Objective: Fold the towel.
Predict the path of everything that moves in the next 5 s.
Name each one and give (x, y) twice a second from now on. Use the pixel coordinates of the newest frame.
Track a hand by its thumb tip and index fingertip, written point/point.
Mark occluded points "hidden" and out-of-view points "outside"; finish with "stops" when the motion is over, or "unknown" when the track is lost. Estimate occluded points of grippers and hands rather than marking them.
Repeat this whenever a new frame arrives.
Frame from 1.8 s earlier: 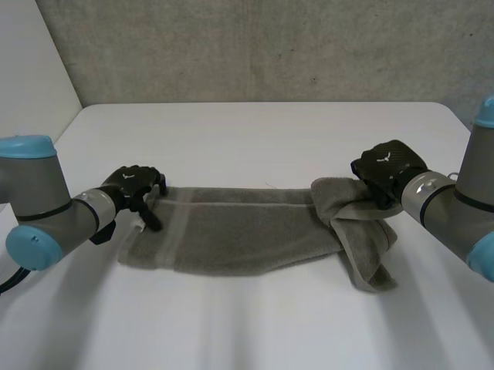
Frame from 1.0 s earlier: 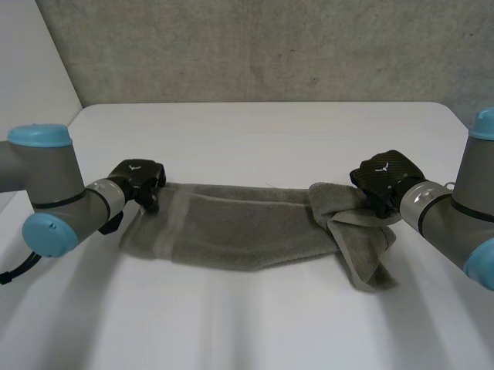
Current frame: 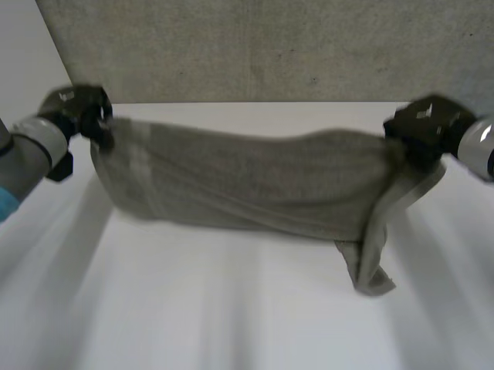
grey towel: (266, 185) (265, 178) (264, 171) (260, 168) (246, 181) (232, 193) (263, 210) (270, 212) stops
left black-gloved robot hand: (108, 146)/(108, 119) (95, 143)/(94, 117) (83, 140)/(79, 114) (75, 140)/(71, 116) (87, 156)/(86, 135) (99, 171)/(102, 154) (95, 184)/(94, 164) (117, 182)/(115, 164) (129, 198)/(133, 162) (120, 203)/(130, 156) (117, 235)/(132, 202)
right black-gloved robot hand: (417, 165)/(391, 137) (434, 174)/(409, 144) (452, 183)/(427, 152) (458, 193)/(434, 161) (419, 207)/(395, 180) (380, 221)/(356, 199) (443, 209)/(418, 178) (421, 191)/(404, 168) (405, 201)/(389, 158) (415, 204)/(394, 146) (424, 238)/(405, 194)

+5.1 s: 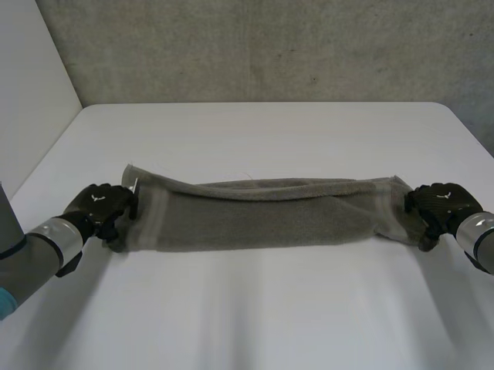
grey towel: (268, 214) (277, 215) (286, 216) (279, 217) (260, 220) (256, 221) (243, 223) (214, 224) stops
left black-gloved robot hand: (117, 244)/(134, 216) (116, 242)/(131, 204) (115, 241)/(128, 193) (125, 237)/(138, 184) (143, 232)/(157, 177) (164, 233)/(180, 177) (170, 214)/(183, 156) (162, 182)/(167, 123) (186, 248)/(195, 195) (193, 218)/(206, 159) (174, 176)/(178, 113)
right black-gloved robot hand: (425, 247)/(408, 209) (443, 244)/(426, 211) (462, 240)/(444, 212) (424, 240)/(402, 211) (349, 243)/(320, 207) (338, 242)/(311, 206) (293, 254)/(263, 214) (218, 254)/(181, 209) (263, 260)/(238, 204) (287, 218)/(267, 148) (334, 170)/(328, 92)

